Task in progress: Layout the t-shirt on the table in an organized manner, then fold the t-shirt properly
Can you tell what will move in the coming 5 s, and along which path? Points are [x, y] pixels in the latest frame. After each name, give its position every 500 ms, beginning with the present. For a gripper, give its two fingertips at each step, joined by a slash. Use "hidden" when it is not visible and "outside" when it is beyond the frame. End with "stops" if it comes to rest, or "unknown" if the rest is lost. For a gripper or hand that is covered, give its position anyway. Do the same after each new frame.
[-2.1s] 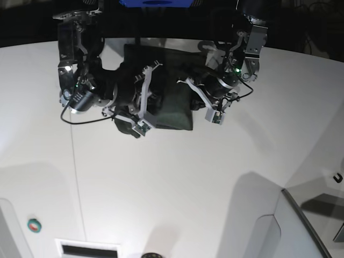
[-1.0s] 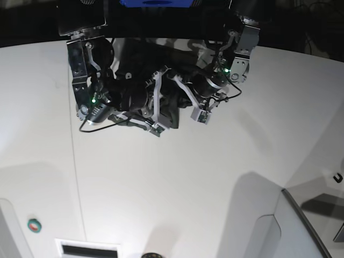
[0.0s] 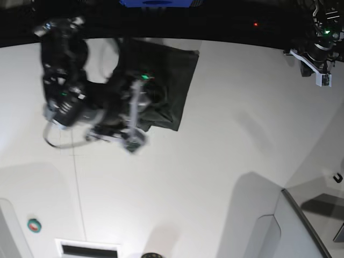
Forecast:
robot's right gripper: [159, 107]/[144, 121] [114, 84]/[113, 85] [150, 67]/[149, 68] [191, 85]/[190, 85] [174, 84]/[160, 93] [166, 91]/[163, 93] [184, 90]/[183, 91] [199, 97]/[196, 98] [149, 116]/[149, 116] [160, 109]/[159, 109] [178, 121]/[177, 121]

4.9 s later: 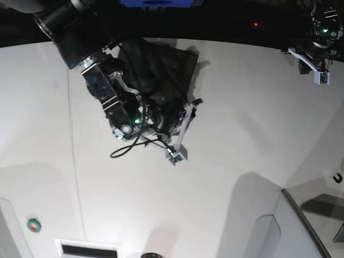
dark green t-shirt: [154, 86] [154, 86] [155, 86] [157, 86] [157, 86] [157, 86] [157, 86] [154, 85] [149, 84] [151, 84] [149, 95]
robot's left gripper: [302, 72]/[302, 72] [308, 73]/[308, 73] [307, 73]/[307, 73] [307, 72]/[307, 72] [263, 86]/[263, 86] [225, 107]/[212, 105] [205, 93]/[185, 89] [181, 91]/[161, 88] [173, 91]/[170, 91] [172, 101]/[169, 98] [161, 118]/[160, 113]
robot's right gripper: [186, 123]/[186, 123] [142, 77]/[142, 77] [169, 58]/[169, 58] [199, 60]/[199, 60] [129, 93]/[129, 93] [124, 83]/[124, 83] [124, 82]/[124, 82] [123, 80]/[123, 80] [109, 82]/[109, 82] [76, 88]/[76, 88] [77, 86]/[76, 86]

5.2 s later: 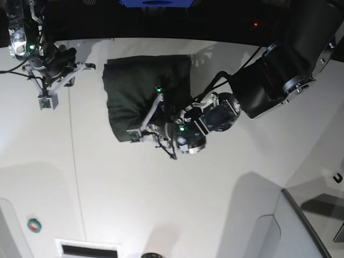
dark green t-shirt: [148, 99] [145, 101] [142, 101] [143, 100] [143, 100] [143, 99] [143, 99] [145, 97] [147, 94] stops
robot's left gripper: [155, 119]/[154, 114] [142, 121]/[141, 117] [140, 121]/[139, 116] [143, 120]/[143, 116] [143, 140]/[141, 118] [157, 135]/[152, 118] [172, 83]/[172, 83] [179, 62]/[179, 61] [181, 60]/[181, 60] [182, 59]/[182, 59] [215, 80]/[215, 79]
robot's right gripper: [76, 85]/[76, 85] [78, 86]/[77, 86] [78, 86]/[77, 86] [78, 86]/[77, 86] [78, 86]/[77, 86] [78, 85]/[78, 85] [89, 78]/[89, 78] [91, 78]/[91, 78] [122, 79]/[122, 79] [119, 63]/[119, 63] [116, 76]/[116, 76]

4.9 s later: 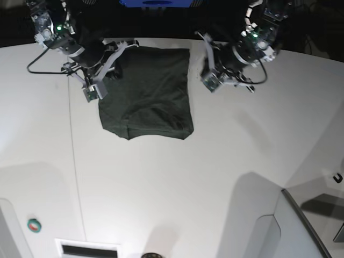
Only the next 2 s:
robot's left gripper: [204, 75]/[204, 75] [244, 34]/[243, 34] outside outside [221, 9]/[220, 9]
robot's right gripper: [125, 77]/[124, 77] [84, 38]/[84, 38] outside outside outside

